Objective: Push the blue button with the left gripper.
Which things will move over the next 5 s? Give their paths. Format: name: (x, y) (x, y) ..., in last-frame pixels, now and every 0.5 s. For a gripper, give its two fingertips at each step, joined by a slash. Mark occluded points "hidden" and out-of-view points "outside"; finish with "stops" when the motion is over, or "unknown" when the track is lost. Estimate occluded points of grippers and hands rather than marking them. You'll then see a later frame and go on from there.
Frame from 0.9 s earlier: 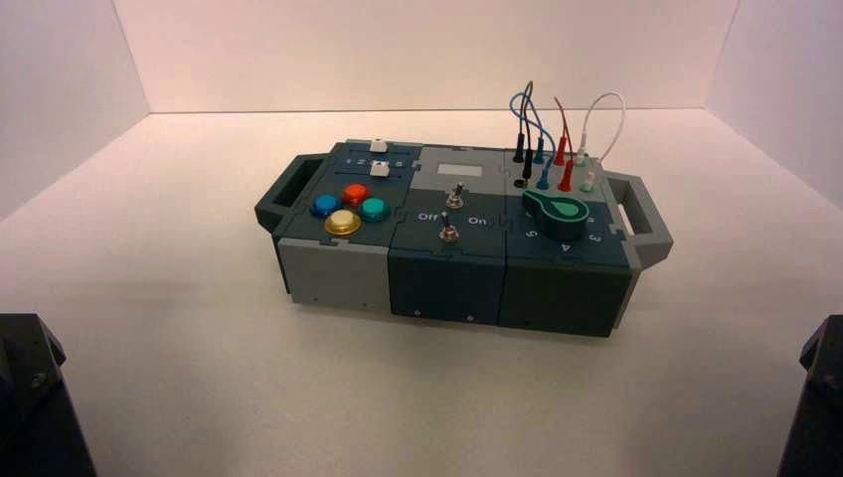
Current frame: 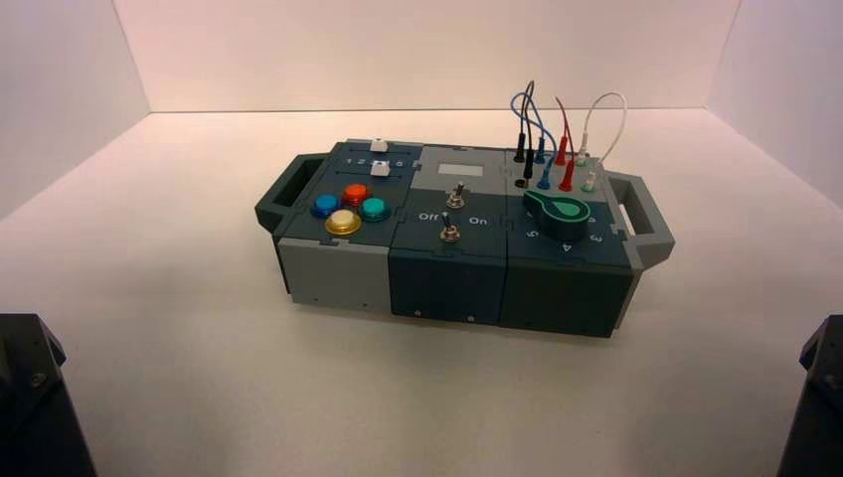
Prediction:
robot's left gripper: outside outside (200, 20)/(200, 20) (236, 64)/(236, 64) (260, 75)/(260, 75) (286, 121)/(286, 121) (309, 153)/(309, 153) (332, 186)/(332, 186) (339, 192)/(339, 192) (308, 158)/(308, 158) (311, 153)/(311, 153)
robot's right gripper: outside outside outside outside (612, 12)/(612, 12) (603, 36)/(603, 36) (589, 48)/(589, 48) (587, 48)/(587, 48) (587, 45)/(587, 46) (589, 39)/(590, 40) (593, 43)/(593, 43)

